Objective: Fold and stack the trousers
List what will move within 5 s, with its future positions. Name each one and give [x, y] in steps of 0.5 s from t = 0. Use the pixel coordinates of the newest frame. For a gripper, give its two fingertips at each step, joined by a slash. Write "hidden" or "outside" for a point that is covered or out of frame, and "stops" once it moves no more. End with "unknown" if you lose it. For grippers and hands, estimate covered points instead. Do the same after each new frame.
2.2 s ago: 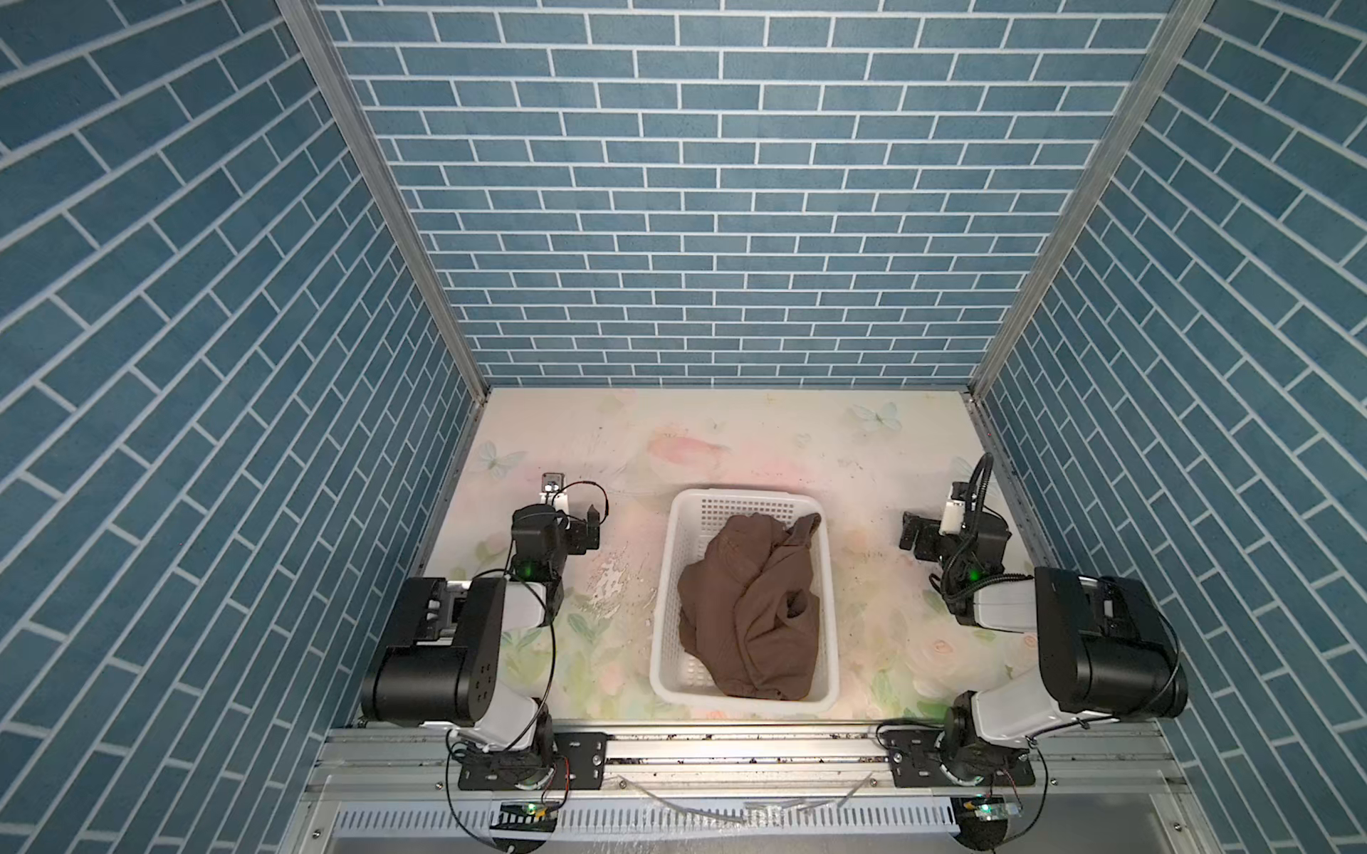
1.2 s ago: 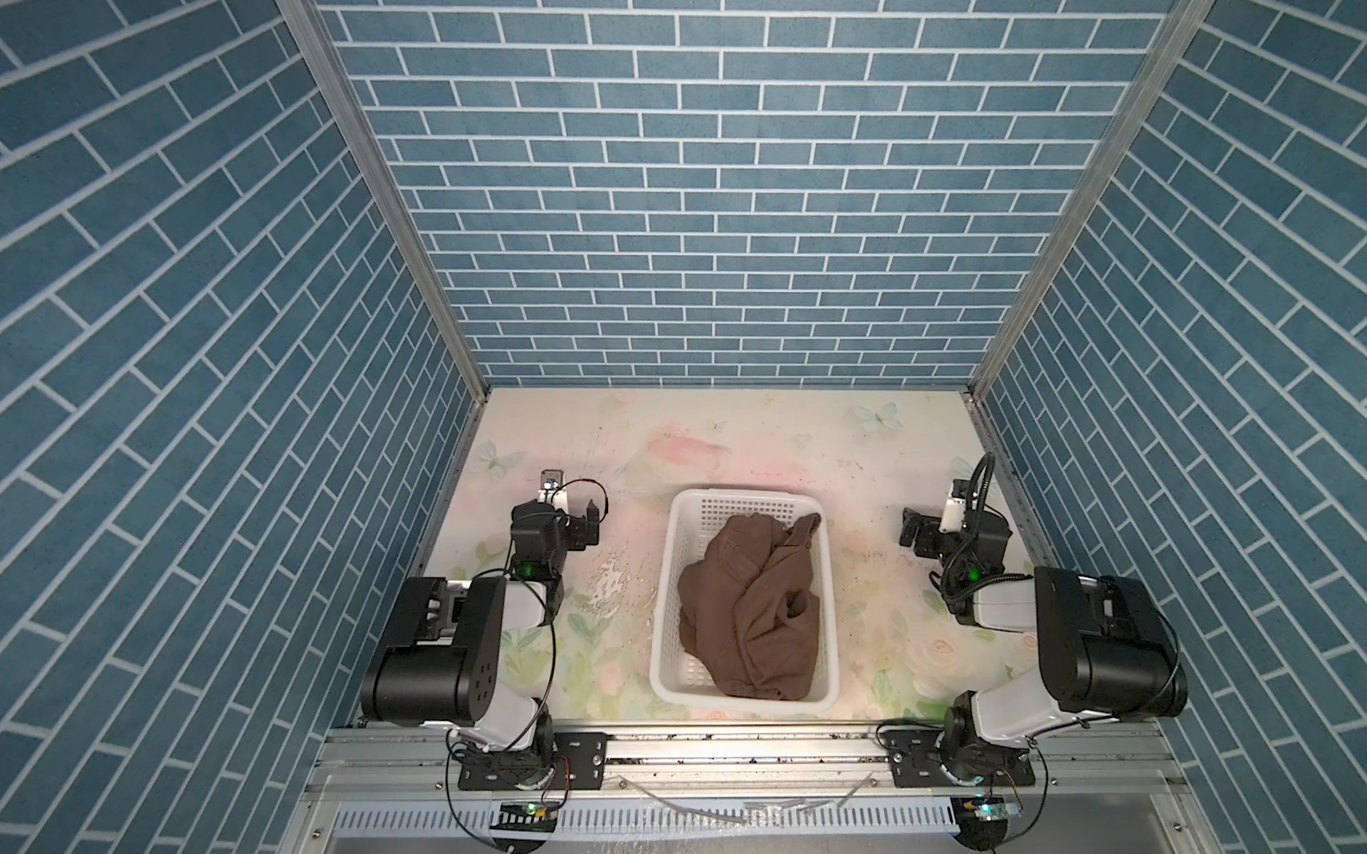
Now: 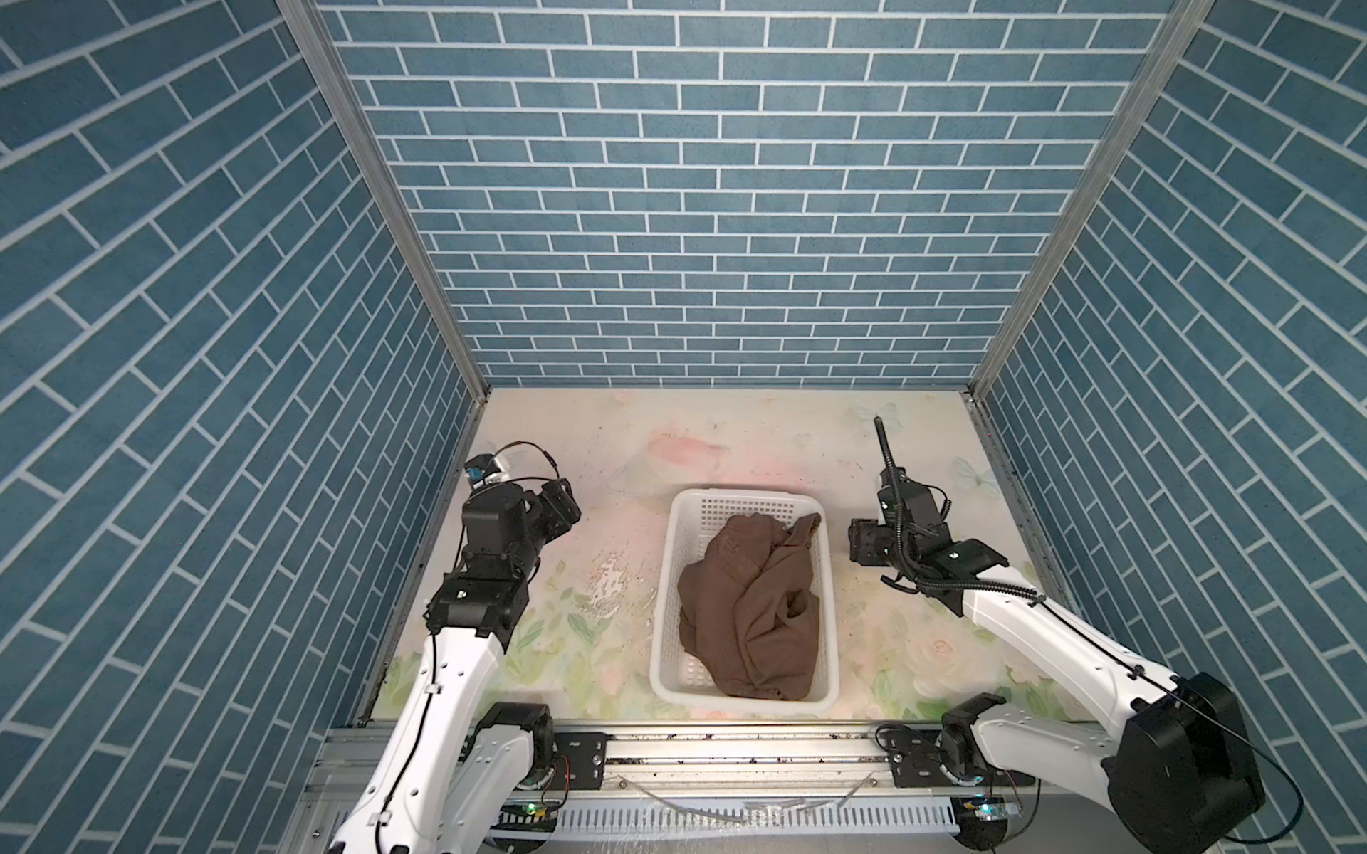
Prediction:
white plastic basket: [748, 600] [757, 599] [772, 599] [786, 600] [786, 598] [794, 586] [812, 560] [862, 523] [869, 507] [861, 489] [854, 470]
brown trousers: [752, 606] [764, 605] [781, 605] [797, 606] [796, 605] [802, 591] [819, 565] [860, 527] [869, 515] [859, 494] [794, 460]
robot's left gripper: [533, 502]/[569, 481] [613, 567]/[642, 556] [703, 521]/[731, 515] [706, 488]/[733, 484] [634, 602]/[663, 598] [674, 617]/[709, 621] [724, 613]/[756, 621] [776, 557]/[801, 559] [752, 504]/[776, 501] [671, 519]/[699, 513] [590, 524]/[638, 502]
robot's right gripper: [851, 529]/[887, 532] [828, 552]/[855, 552] [855, 518]/[893, 520] [864, 521]/[904, 523] [833, 525]/[845, 524] [828, 503]/[828, 503] [865, 494]/[865, 494] [902, 500]/[915, 504] [858, 505]/[909, 515] [863, 469]/[865, 470] [792, 375]/[798, 374]

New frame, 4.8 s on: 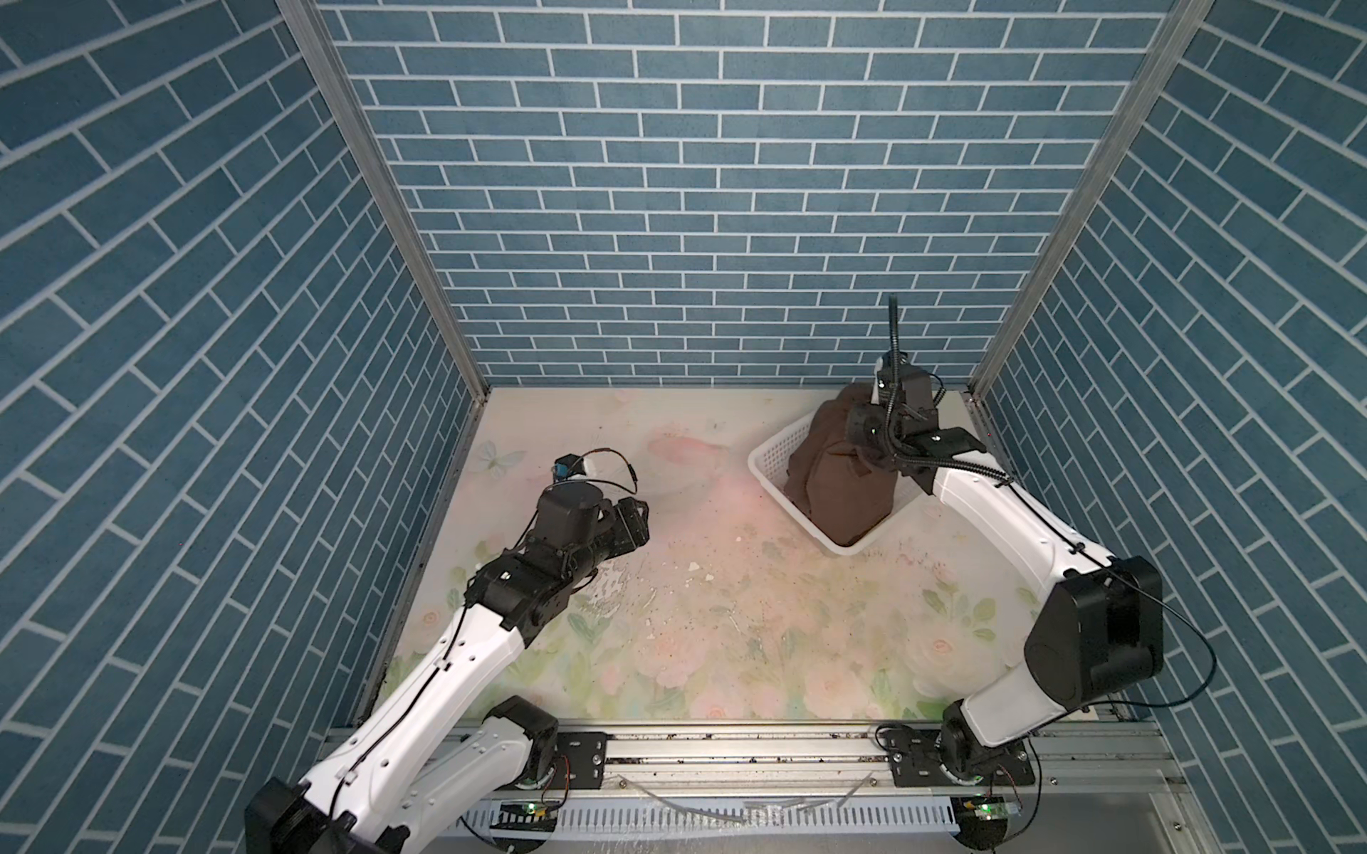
white plastic basket: [854, 470] [854, 470] [854, 470] [854, 470] [854, 470] [854, 470] [854, 470] [854, 470] [874, 464] [908, 455] [926, 433]
brown trousers: [846, 465] [715, 453] [705, 529] [709, 527] [709, 527] [706, 524] [696, 529] stops
robot's left gripper: [613, 519]/[649, 507] [581, 531]/[629, 506] [583, 544]/[631, 517] [615, 544]/[661, 521] [640, 538]/[681, 518] [643, 531]/[682, 511] [596, 517]/[639, 493] [589, 539]/[633, 512] [590, 547]/[634, 521] stops
robot's right gripper: [857, 413]/[862, 414] [706, 379]/[712, 376] [687, 436]/[719, 416] [830, 411]/[878, 417] [830, 470]/[864, 489] [819, 469]/[819, 470] [690, 455]/[701, 453] [765, 503]/[802, 492] [795, 521]/[823, 512] [813, 471]/[820, 470] [830, 441]/[837, 440]

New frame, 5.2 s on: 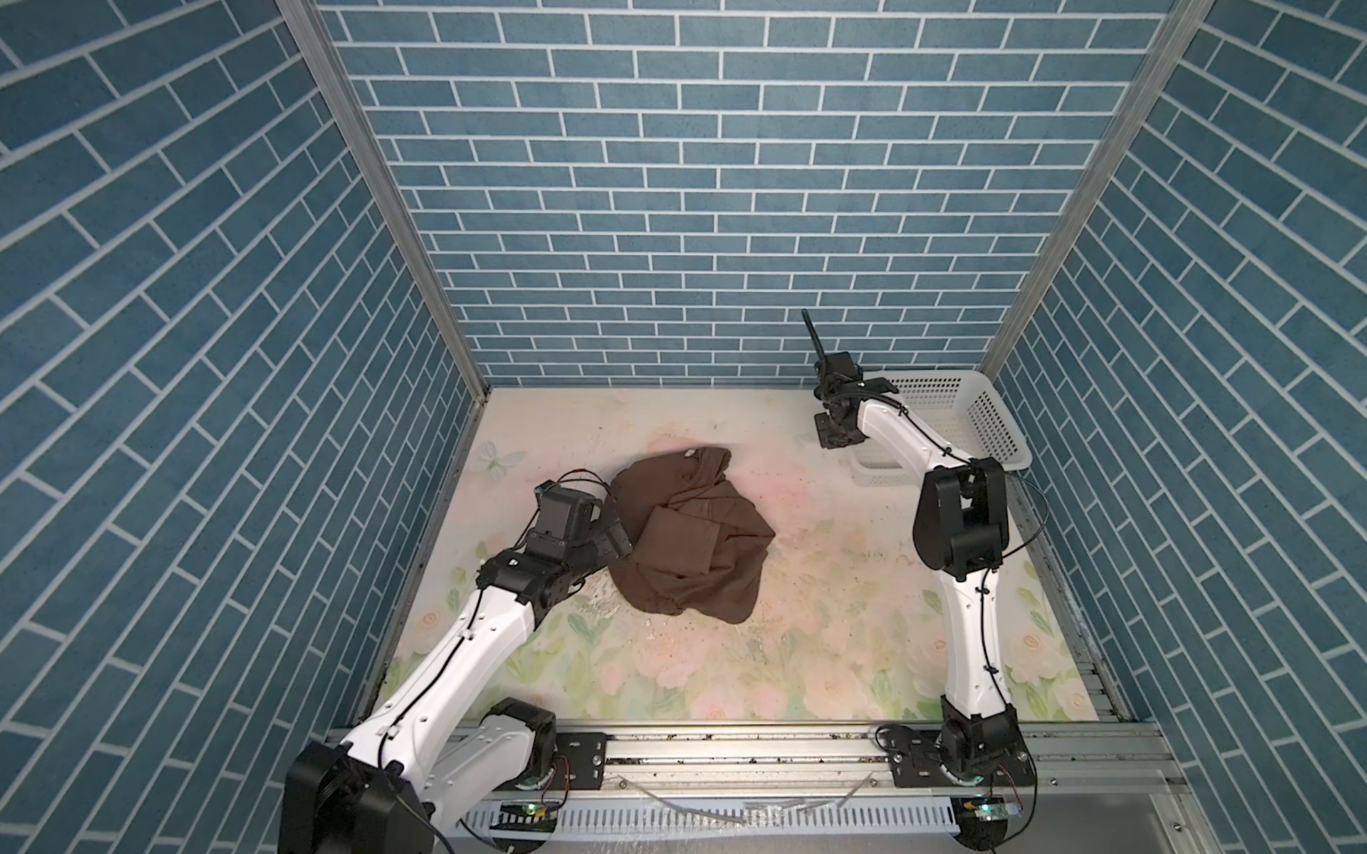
brown trousers: [690, 534] [690, 534] [690, 534] [690, 534] [687, 534] [687, 534] [665, 520] [644, 544] [641, 567] stops
robot's left gripper: [580, 555]/[625, 529] [583, 562]/[628, 536] [585, 552]/[630, 526] [573, 539]/[619, 512] [592, 512]/[634, 487] [629, 504]/[654, 487] [642, 472]/[645, 470] [589, 454]/[593, 452] [600, 520]/[623, 501] [631, 502]/[666, 490] [650, 504]/[683, 490]
robot's right gripper: [836, 436]/[843, 434] [836, 425]/[842, 423] [842, 420]/[849, 418] [834, 408]/[870, 402] [705, 497]/[745, 474] [714, 529]/[722, 525] [827, 496]/[832, 496] [741, 509]/[786, 494] [699, 534]/[737, 522] [705, 533]/[721, 528] [679, 531]/[696, 532]

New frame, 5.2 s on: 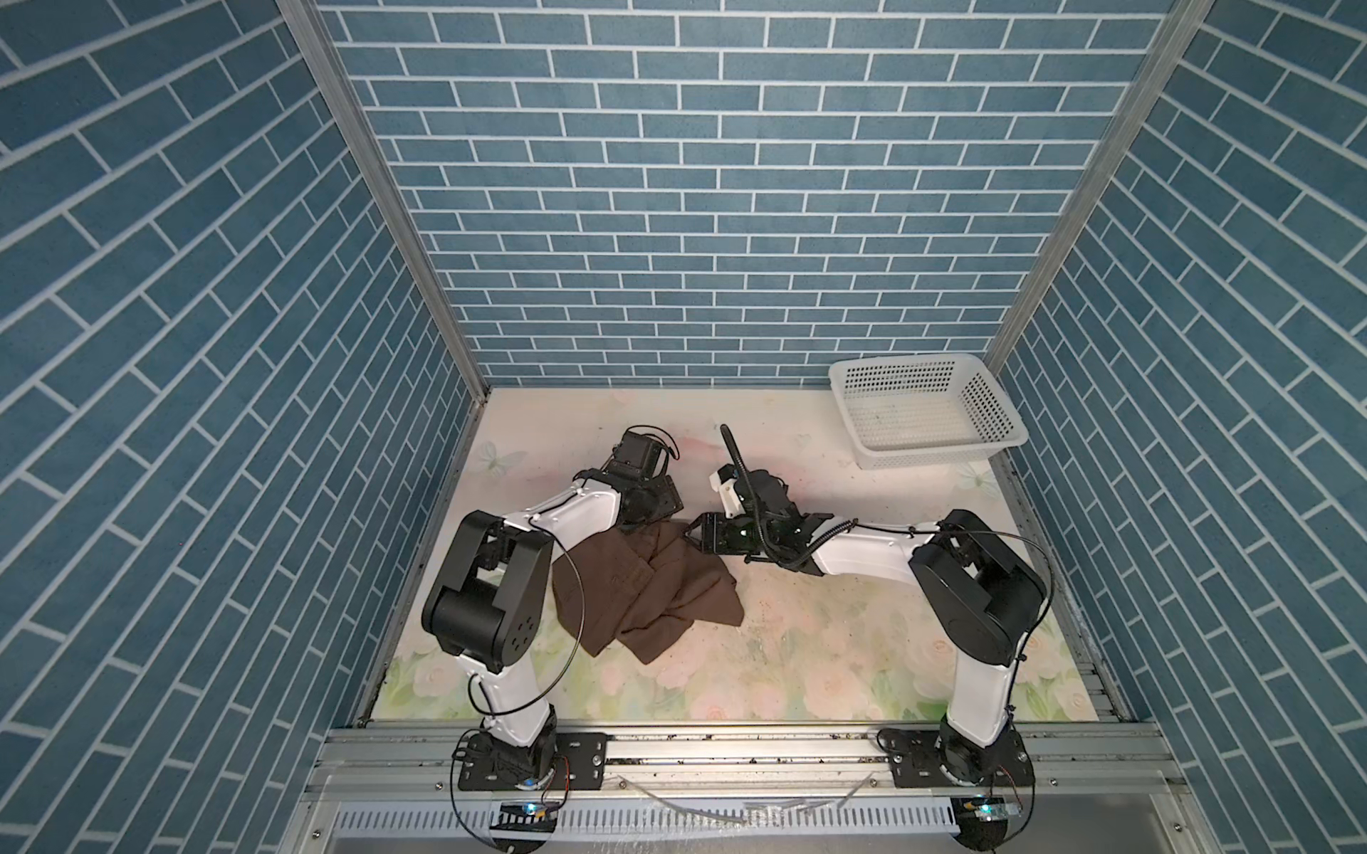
brown trousers: [641, 572] [641, 572] [638, 541] [636, 525] [658, 499] [785, 418] [906, 351] [891, 391] [896, 410] [841, 476] [760, 529]
robot's left gripper: [647, 515]/[678, 500] [667, 509]/[667, 509] [659, 411]/[659, 411] [642, 383]/[642, 383] [623, 365]/[623, 365] [625, 359]/[625, 359] [685, 346]/[685, 346] [698, 351]/[734, 343] [800, 395]/[822, 395] [745, 412]/[755, 413] [600, 462]/[653, 457]
robot's right gripper: [682, 533]/[699, 536] [715, 531]/[736, 534] [706, 507]/[737, 505] [607, 558]/[643, 529] [615, 554]/[635, 541] [820, 339]/[821, 339] [991, 164]/[992, 164] [950, 206]/[951, 206] [962, 213]/[963, 213] [859, 278]/[860, 278] [622, 490]/[649, 472]

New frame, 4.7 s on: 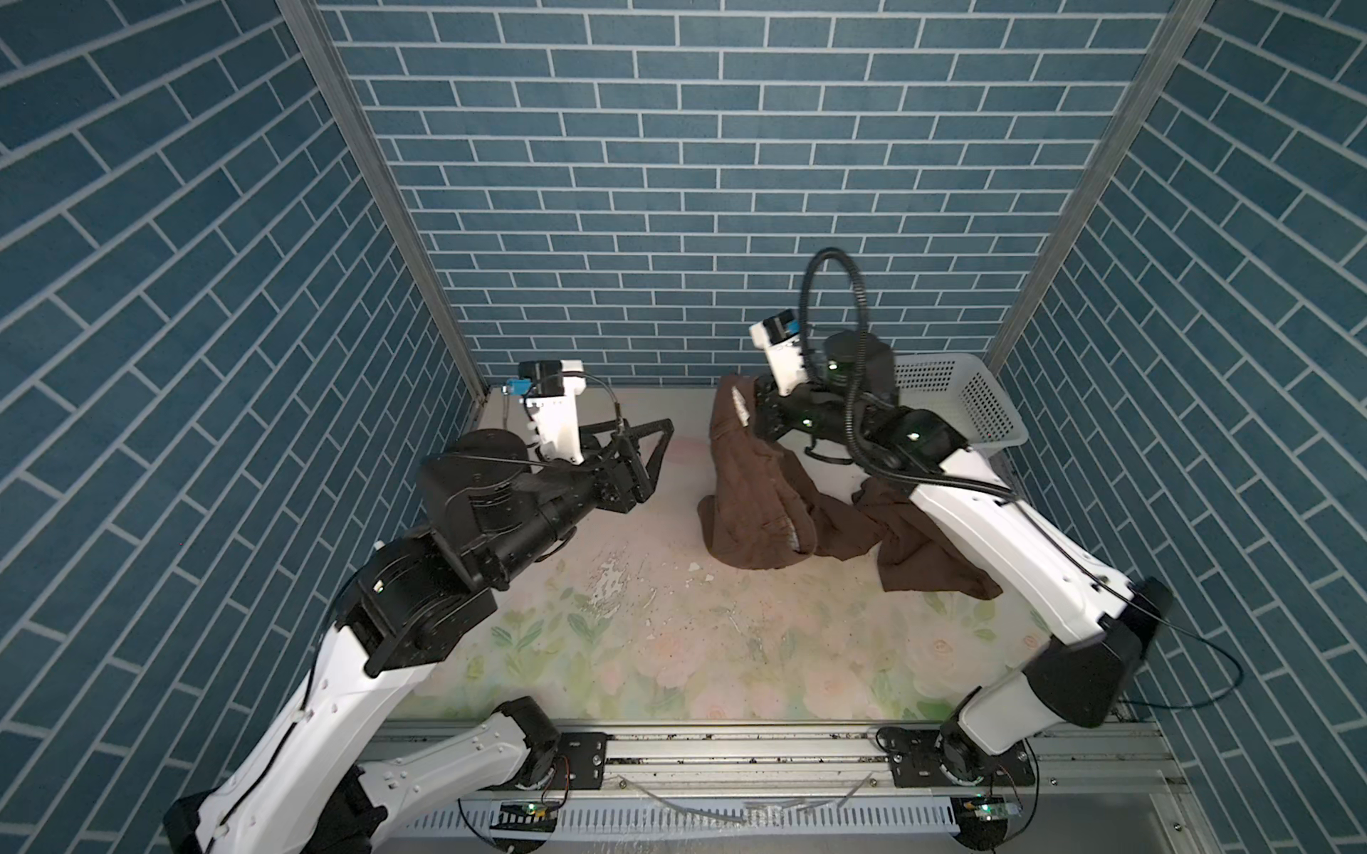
brown trousers: [812, 508] [726, 542] [726, 542] [726, 542] [731, 540] [718, 527] [718, 498] [667, 506] [652, 500] [637, 504] [624, 521]
robot's left gripper: [638, 423]/[677, 425] [569, 478]/[624, 468] [562, 532]/[601, 507] [581, 533]/[612, 510] [598, 509]/[600, 507] [565, 458]/[566, 457] [509, 438]/[510, 438] [447, 404]/[448, 403] [455, 413]/[456, 412] [465, 413]/[466, 412] [473, 422]/[474, 421]
robot's right gripper: [732, 385]/[733, 385] [647, 475]/[677, 456] [787, 509]/[830, 498] [816, 525]/[867, 518] [801, 542]/[845, 538] [813, 526]/[813, 526] [883, 461]/[883, 461] [873, 459]/[875, 459] [827, 360]/[827, 360] [757, 405]/[759, 405] [787, 501]/[810, 496]

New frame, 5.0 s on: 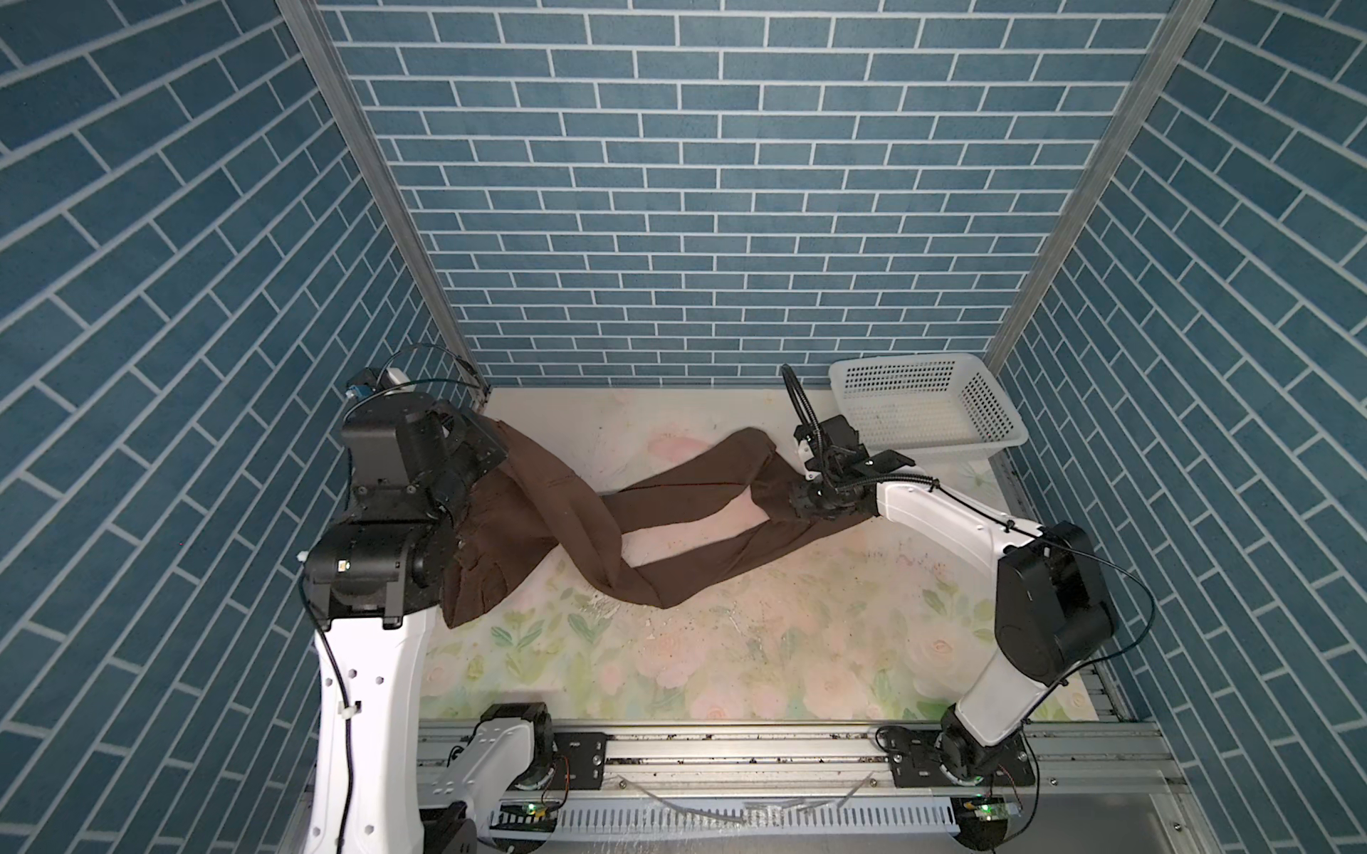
brown trousers: [624, 521] [624, 521] [639, 514] [696, 489] [690, 506] [683, 523] [678, 534] stops
robot's left gripper: [473, 422]/[474, 421] [474, 425]/[475, 424] [475, 427]/[476, 427] [470, 416]/[471, 416] [438, 433]/[439, 433] [454, 452]/[455, 451] [443, 447]/[444, 446] [454, 443]/[455, 442] stops
robot's right gripper: [787, 501]/[810, 496] [741, 545]/[769, 540] [781, 527]/[781, 527] [996, 441]/[996, 441] [1068, 419]/[1068, 419] [898, 482]/[898, 483] [862, 477]/[891, 487] [893, 556]/[936, 578] [910, 573]/[926, 584] [920, 561]/[920, 561] [912, 507]/[912, 507]

